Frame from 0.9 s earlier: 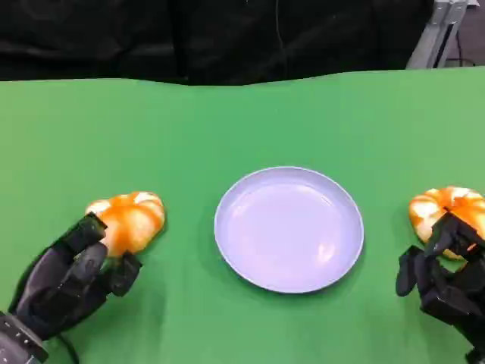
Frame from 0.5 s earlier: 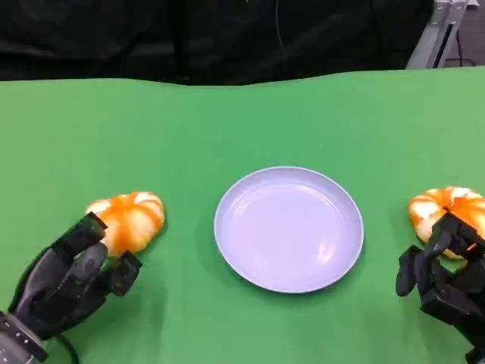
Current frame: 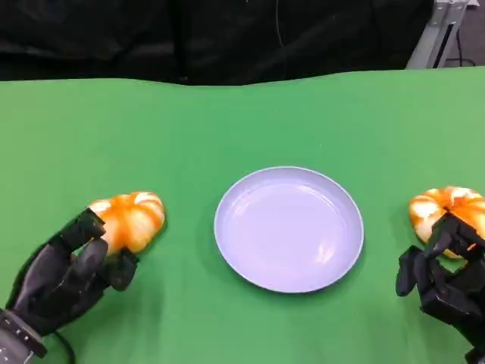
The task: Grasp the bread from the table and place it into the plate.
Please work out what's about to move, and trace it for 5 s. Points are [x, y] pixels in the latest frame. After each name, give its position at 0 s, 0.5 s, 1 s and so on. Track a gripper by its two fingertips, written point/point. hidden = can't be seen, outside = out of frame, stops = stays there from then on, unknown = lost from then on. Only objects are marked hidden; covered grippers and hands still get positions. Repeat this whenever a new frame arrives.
orange and white bread roll: [126, 223] [126, 223] [126, 223] [126, 223] [126, 223] [127, 224] [124, 225] [105, 213] [130, 194] [179, 179] [225, 175]
left gripper: [120, 287]/[102, 243] [116, 258]/[136, 184] [133, 244]/[142, 152] [128, 260]/[154, 189] [137, 246]/[156, 196] [143, 242]/[163, 208] [151, 239]/[159, 222] [141, 221]/[143, 214] [165, 198]/[165, 191] [215, 189]/[214, 181] [260, 192]/[261, 183]

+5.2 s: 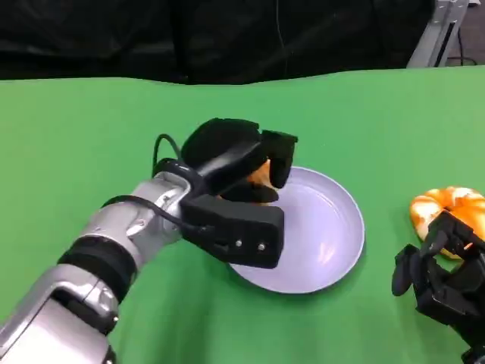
orange and white bread roll: [242, 175] [262, 181] [270, 189] [271, 199] [269, 203] stops
left gripper: [277, 196]/[278, 187] [295, 204]/[298, 192] [299, 207]/[309, 187] [293, 211]/[324, 155] [285, 203]/[309, 144] [199, 182]/[232, 180] [136, 286]/[116, 234] [118, 306]/[92, 249] [114, 312]/[92, 259] [120, 320]/[99, 268] [118, 312]/[98, 259]

